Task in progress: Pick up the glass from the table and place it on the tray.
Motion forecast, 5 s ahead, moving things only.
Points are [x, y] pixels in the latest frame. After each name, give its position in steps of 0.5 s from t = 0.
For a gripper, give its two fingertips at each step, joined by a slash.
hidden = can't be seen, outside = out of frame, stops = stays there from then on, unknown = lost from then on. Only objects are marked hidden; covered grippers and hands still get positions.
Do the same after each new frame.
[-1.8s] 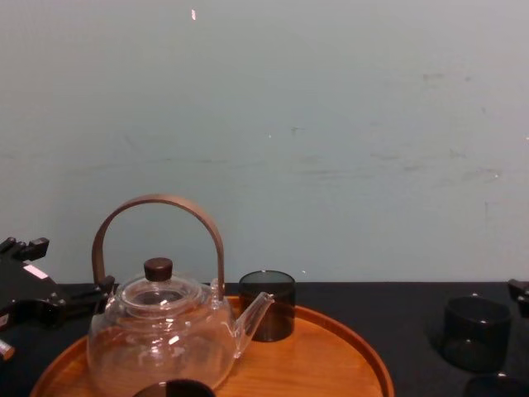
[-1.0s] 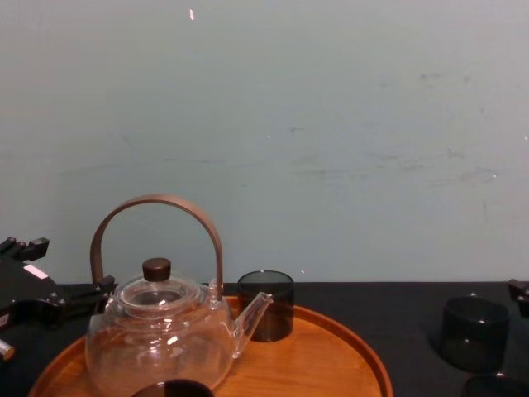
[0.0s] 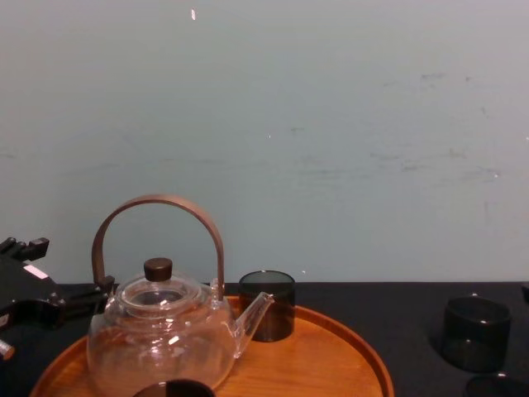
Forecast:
right gripper: [525, 292]/[527, 265] outside [526, 352]/[527, 320] [504, 379]/[527, 345] outside outside outside outside outside [461, 395]/[519, 395] [459, 395]/[515, 394]

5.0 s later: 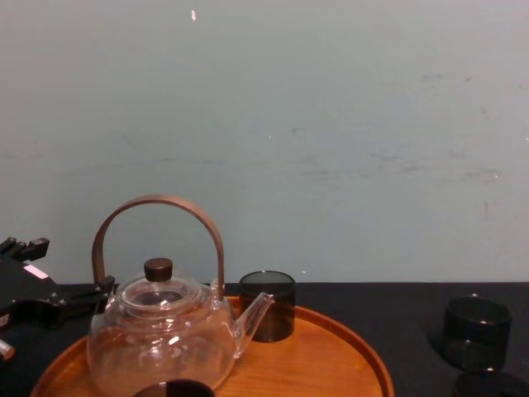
smoky gray glass: [492, 387] [484, 379] [424, 348] [380, 354] [335, 359] [298, 366] [287, 381] [277, 386] [268, 389] [270, 389] [272, 390]
right gripper: [459, 395]/[515, 394] [450, 395]/[502, 377] [385, 369]/[436, 325] [341, 377]/[393, 330] [297, 385]/[350, 336] [259, 393]/[313, 345] [249, 395]/[303, 366] [240, 395]/[295, 378] [231, 395]/[285, 384] [231, 395]/[289, 386] [231, 395]/[292, 388]

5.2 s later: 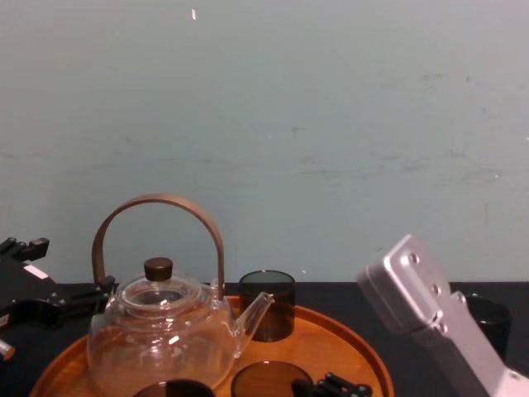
right gripper: [236, 395]/[297, 388] [263, 395]/[322, 389] [318, 395]/[379, 386] [418, 395]/[476, 356] [449, 379]/[504, 339] [462, 360]/[515, 326] [475, 340]/[527, 312] [466, 333]/[522, 307] [455, 330]/[510, 305] [445, 324]/[499, 300] [442, 323]/[496, 298]

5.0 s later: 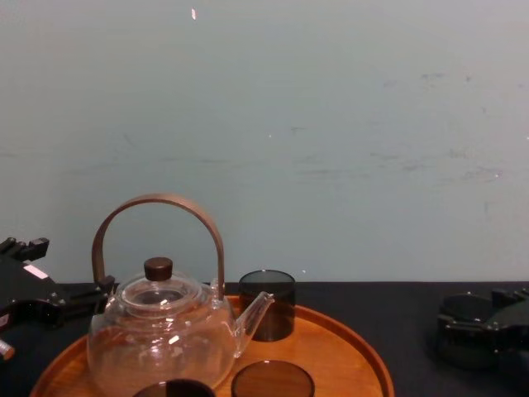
smoky gray glass: [469, 332] [469, 331] [469, 330] [452, 314] [418, 302] [375, 295] [347, 304] [329, 311] [312, 319] [306, 333] [307, 340]
right gripper: [442, 323]/[496, 298] [443, 322]/[495, 298] [442, 321]/[494, 297] [426, 306]/[478, 280] [396, 297]/[444, 266] [358, 295]/[399, 258] [330, 306]/[370, 264] [312, 313]/[351, 271] [293, 322]/[333, 279] [287, 337]/[326, 294] [283, 337]/[327, 299]

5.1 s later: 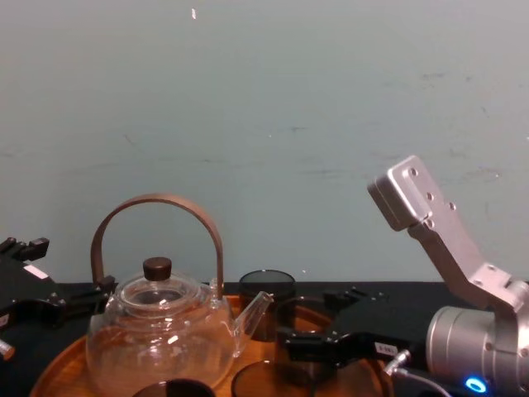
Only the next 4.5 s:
right gripper: [282, 337]/[327, 300] [282, 337]/[329, 300] [279, 338]/[331, 299] [289, 349]/[339, 309] [303, 366]/[350, 322] [318, 371]/[365, 328] [375, 338]/[428, 301] [454, 299]/[511, 266] stops

